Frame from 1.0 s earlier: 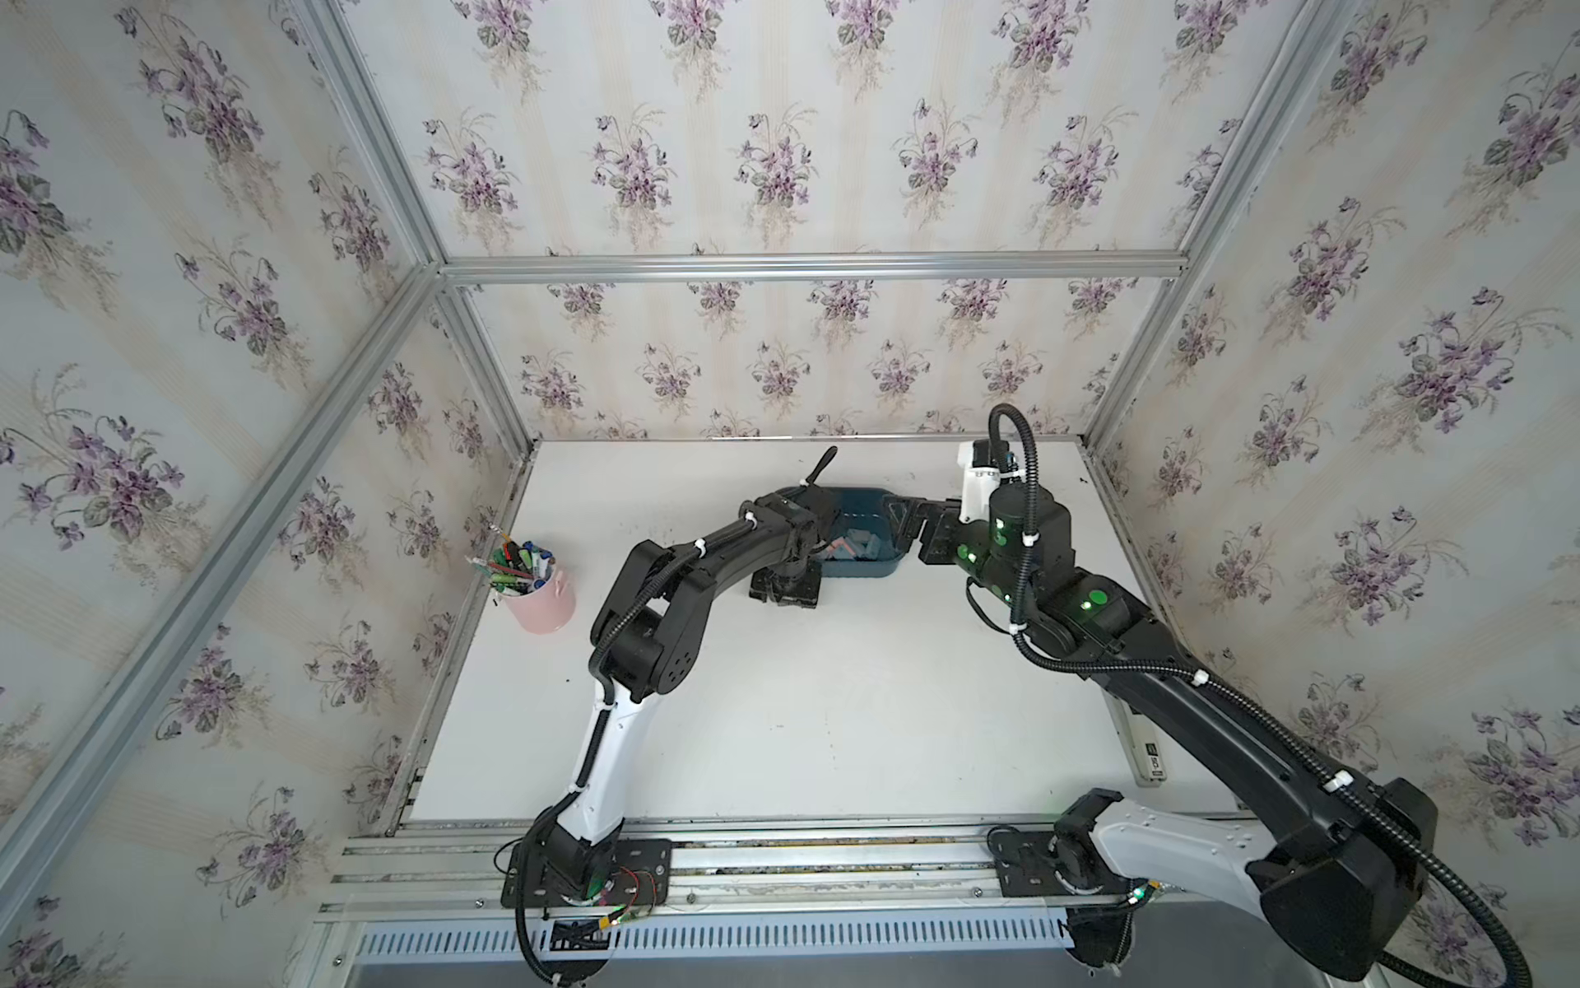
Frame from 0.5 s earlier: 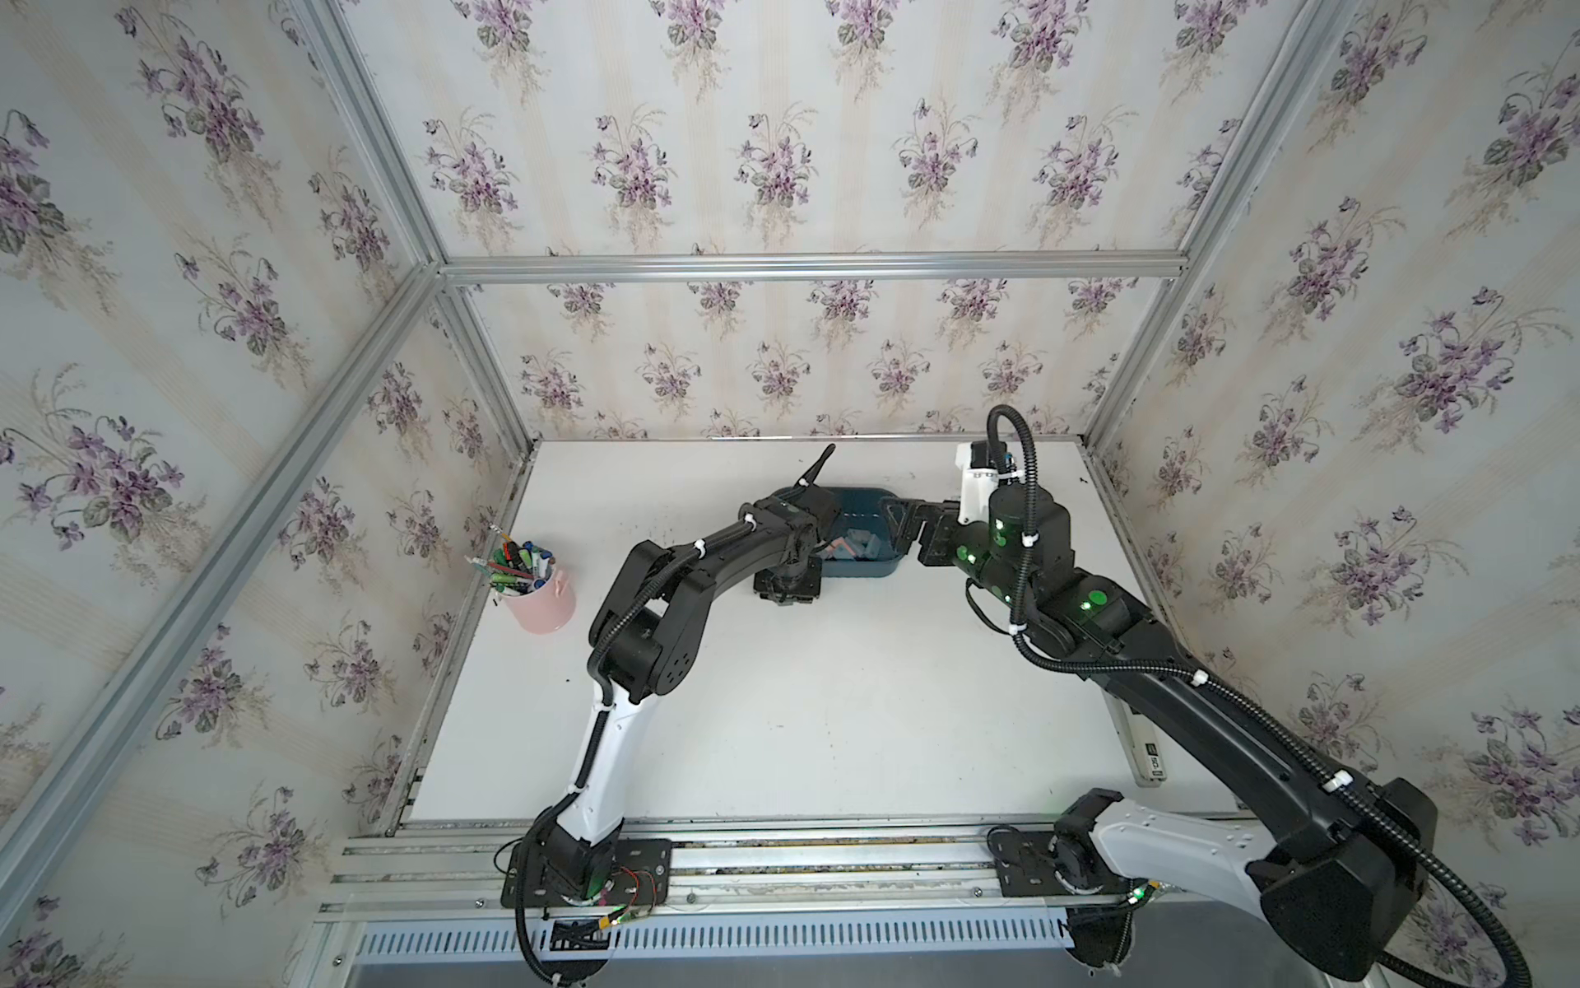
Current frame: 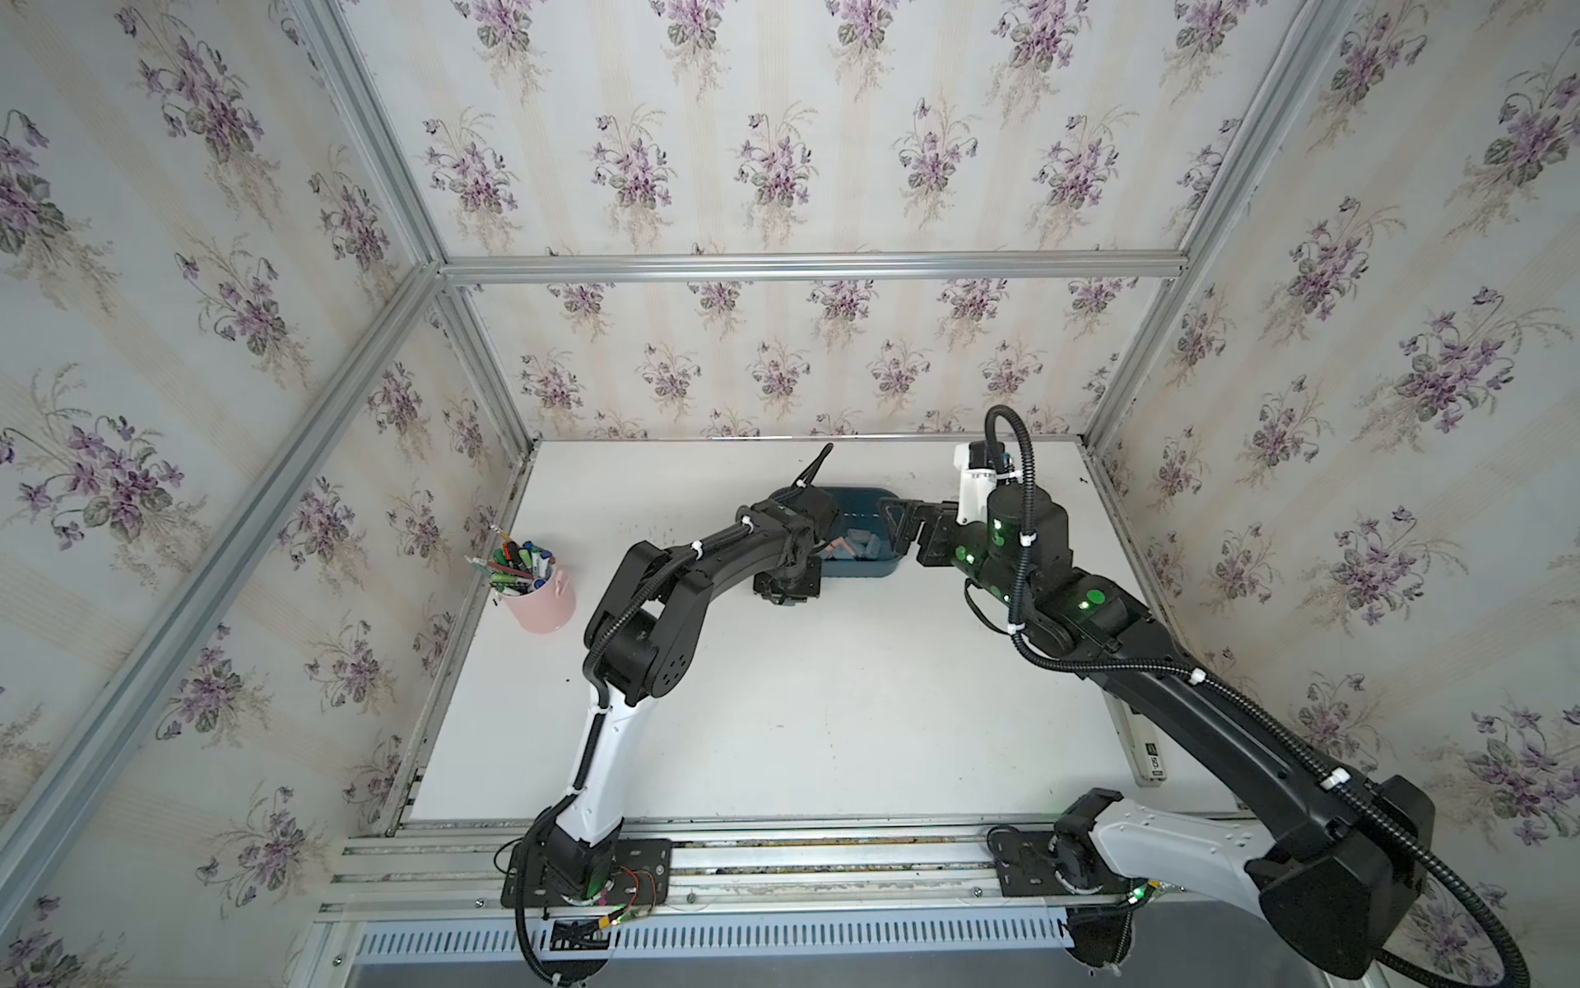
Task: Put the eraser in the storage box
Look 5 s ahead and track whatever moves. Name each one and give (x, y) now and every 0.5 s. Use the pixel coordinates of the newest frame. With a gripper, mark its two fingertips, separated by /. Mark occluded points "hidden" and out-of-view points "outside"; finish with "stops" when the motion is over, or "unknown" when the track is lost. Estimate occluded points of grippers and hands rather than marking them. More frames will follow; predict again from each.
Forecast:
left gripper: (765, 595)/(805, 600) (758, 605)/(789, 606) (766, 576)/(790, 576) (794, 542)/(815, 543) (816, 546)/(839, 549) (828, 554)/(854, 555) (821, 553)/(849, 551) (780, 541)/(812, 534) (696, 571)/(728, 566) (647, 605)/(681, 608) (599, 612)/(634, 615)
right gripper: (886, 501)/(896, 548) (887, 499)/(898, 547) (897, 496)/(909, 548) (919, 500)/(935, 559) (940, 509)/(957, 575) (943, 515)/(961, 581) (949, 512)/(964, 575) (965, 501)/(965, 556) (1015, 524)/(997, 566) (1030, 563)/(1010, 605) (1014, 561)/(999, 605)

